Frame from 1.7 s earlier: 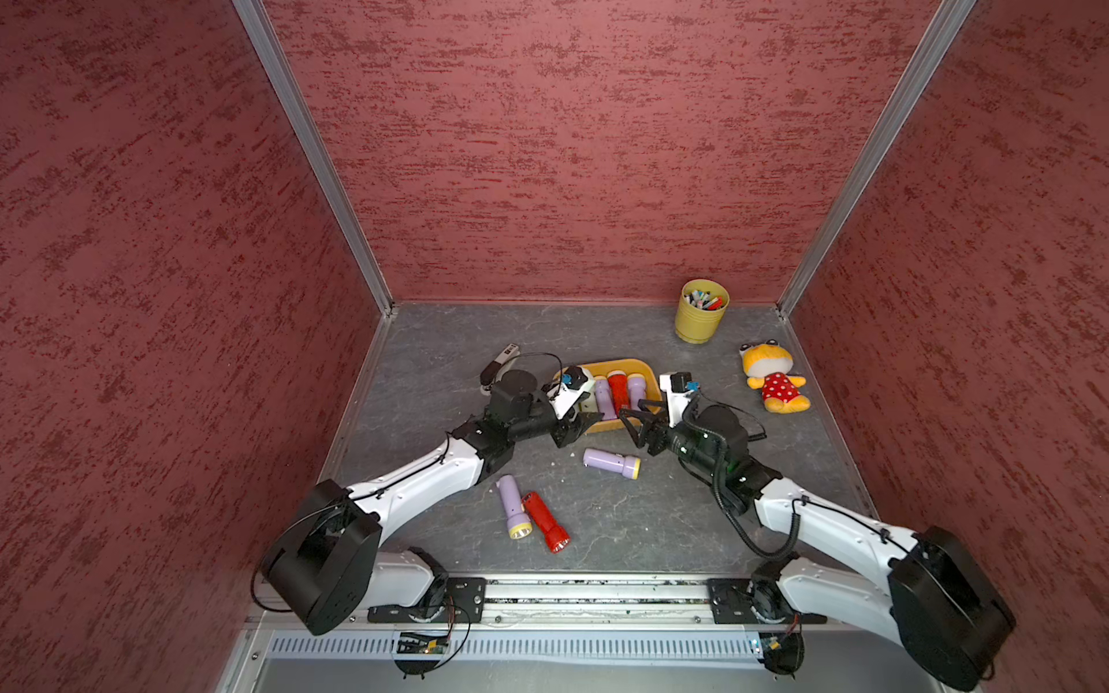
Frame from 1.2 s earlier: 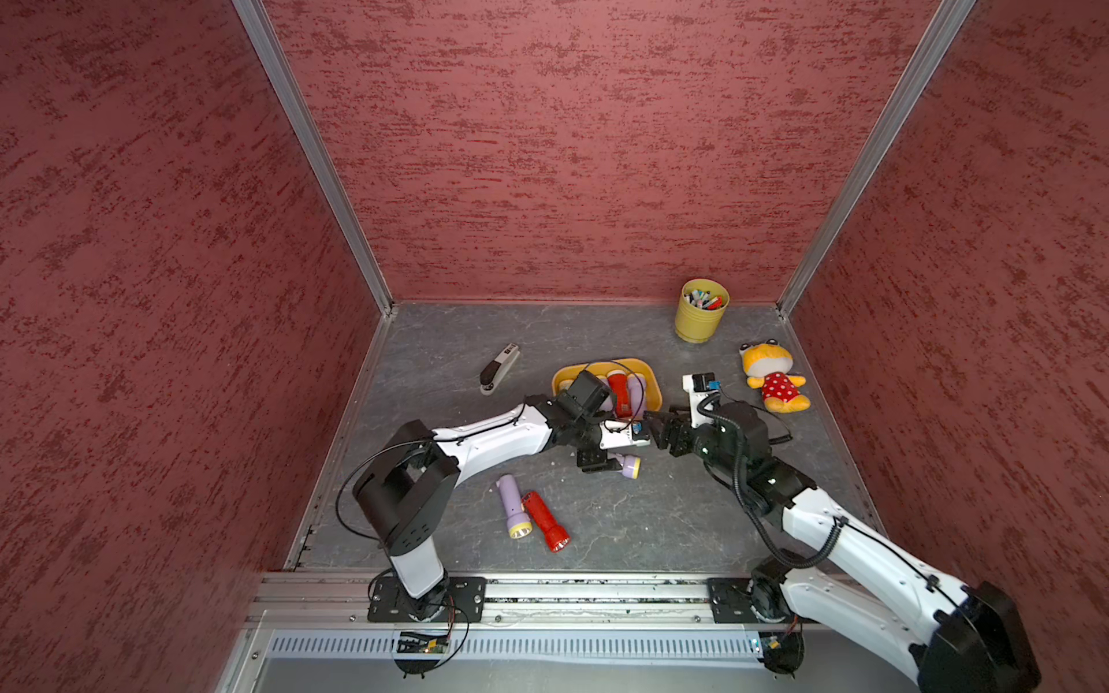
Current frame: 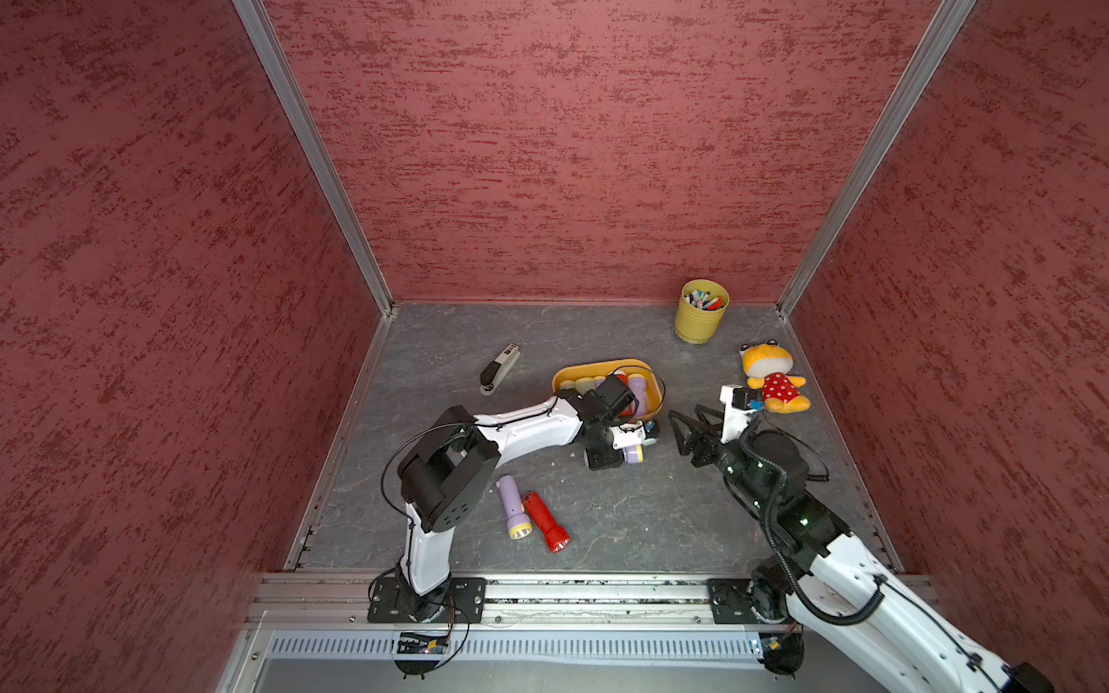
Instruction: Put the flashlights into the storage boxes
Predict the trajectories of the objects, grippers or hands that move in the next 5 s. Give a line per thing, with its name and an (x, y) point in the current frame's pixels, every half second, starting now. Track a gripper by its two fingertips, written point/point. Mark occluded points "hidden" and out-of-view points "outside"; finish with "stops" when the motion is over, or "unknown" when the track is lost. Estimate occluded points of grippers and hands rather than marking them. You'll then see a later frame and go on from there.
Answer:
purple flashlight: (615, 450) (603, 402) stops
robot's left gripper: (613, 449)/(616, 464) (600, 390)/(614, 392) (604, 400)/(618, 395) (601, 393)/(614, 387) (596, 393)/(612, 387) (587, 381)/(607, 376) (522, 418)/(542, 410) (503, 434)/(522, 424) (490, 441)/(508, 428) stops
robot's right gripper: (670, 413)/(695, 409) (662, 405)/(687, 403) (648, 403)/(672, 400) (646, 401)/(668, 397) (644, 400)/(667, 397) (638, 395)/(661, 391) (602, 416)/(627, 410) (567, 437)/(589, 422) (534, 530)/(553, 503) (547, 539)/(564, 511) (575, 525)/(585, 497)

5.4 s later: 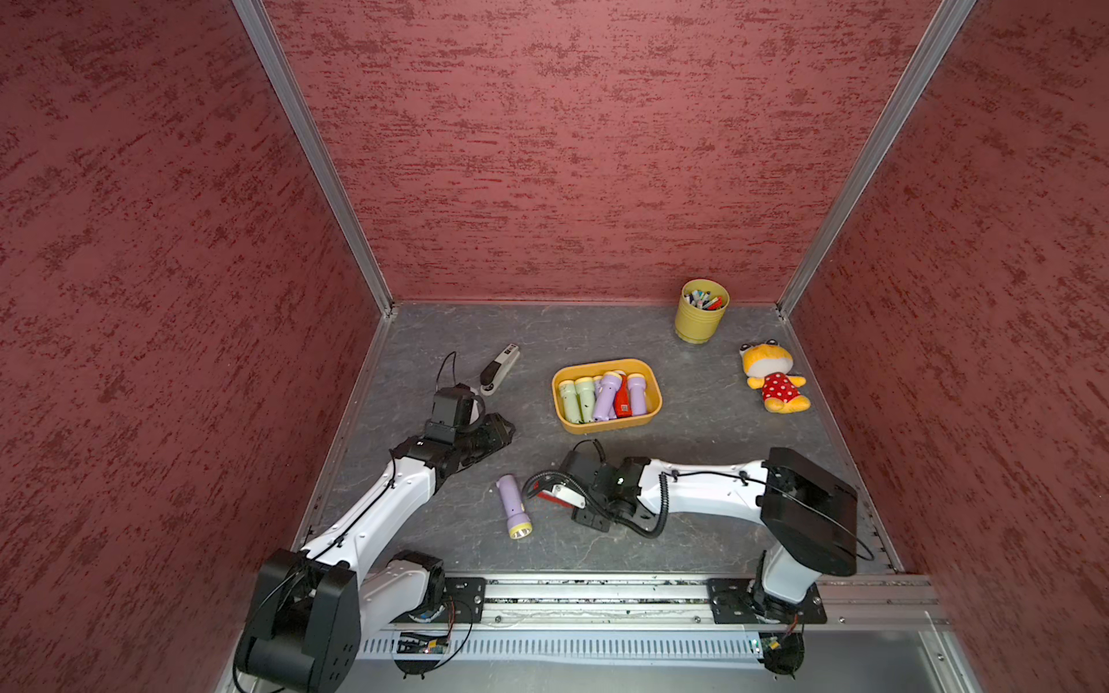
red flashlight: (565, 502) (570, 480) (580, 461) (582, 466) (583, 471) (584, 475) (589, 457) (591, 416) (597, 413) (606, 404) (623, 384)
robot's left gripper: (496, 438)/(514, 428) (509, 424)/(527, 420) (562, 442)/(571, 465) (563, 450)/(563, 478) (567, 447)/(565, 477) (573, 459)/(570, 479) (576, 452)/(578, 471) (583, 424)/(591, 440) (592, 422)/(600, 439) (592, 419)/(603, 441) (544, 380)/(568, 386)
robot's right gripper: (581, 514)/(587, 491) (588, 494)/(593, 472) (596, 479)/(602, 457) (600, 486)/(605, 463) (601, 485)/(605, 462) (601, 488)/(605, 464) (602, 472)/(615, 437) (607, 440)/(628, 413) (592, 424)/(603, 407) (594, 415)/(600, 405) (622, 362)/(635, 360)

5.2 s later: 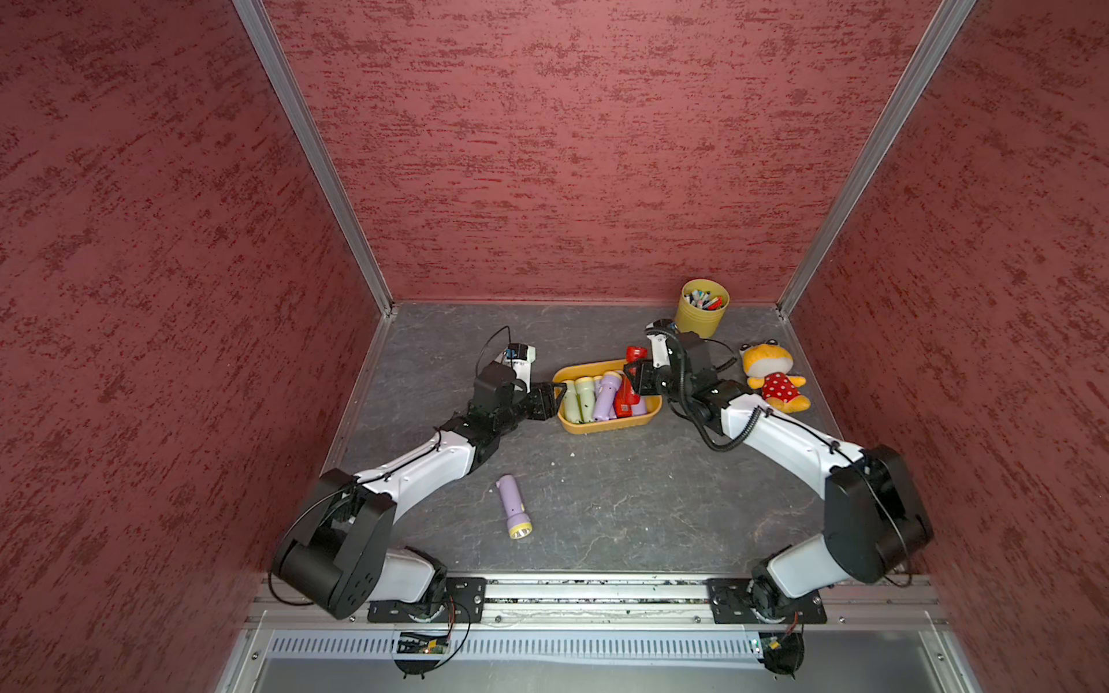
purple flashlight: (515, 506) (515, 506) (515, 506) (515, 506) (515, 506) (515, 506) (515, 506) (515, 506) (514, 507) (517, 506) (535, 478)
robot's left gripper: (544, 386)/(566, 387) (591, 393)/(606, 391) (596, 409)/(611, 406) (606, 410)/(621, 406) (583, 390)/(602, 387) (508, 401)/(529, 397) (531, 465)/(533, 488) (516, 495)/(504, 518) (523, 490)/(507, 515) (522, 497)/(510, 517) (536, 480)/(532, 496)
robot's right gripper: (625, 368)/(637, 368) (625, 377)/(636, 379) (622, 377)/(633, 379) (619, 377)/(634, 378) (625, 366)/(644, 366) (576, 413)/(597, 403) (581, 424)/(602, 409) (594, 428)/(615, 411) (599, 430)/(621, 411) (607, 428)/(630, 409) (618, 421)/(643, 404)

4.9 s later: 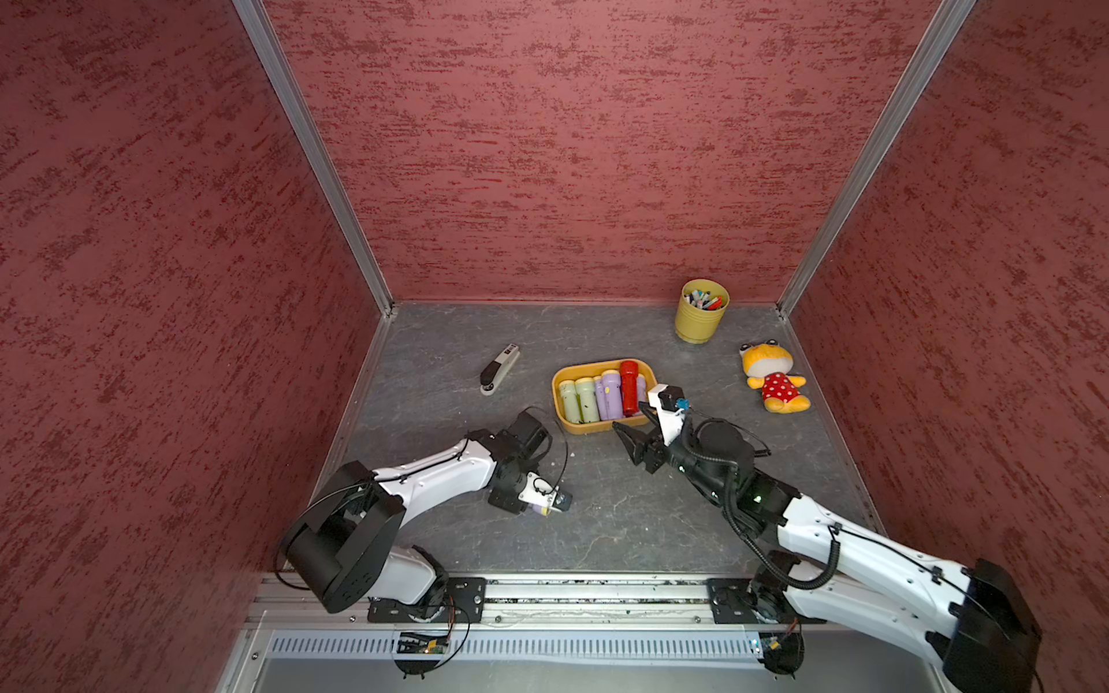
purple flashlight: (527, 495) (558, 431) (568, 398) (577, 395) (572, 388) (572, 394) stops
robot's left gripper: (530, 490)/(523, 505) (551, 437)/(559, 451) (565, 399)/(578, 397) (574, 397)/(586, 391) (570, 387)/(582, 382) (569, 399)/(581, 394) (564, 401)/(586, 394) (487, 364)/(530, 356) (413, 410)/(458, 397) (428, 405)/(469, 399) (422, 387)/(463, 380)
robot's right gripper: (614, 423)/(639, 405) (635, 399)/(662, 386) (630, 396)/(654, 387) (629, 395)/(653, 386) (630, 395)/(654, 385) (630, 394)/(654, 385) (631, 394)/(655, 384) (679, 373)/(720, 370) (732, 383)/(776, 395) (736, 393)/(778, 405) (729, 380)/(771, 389)

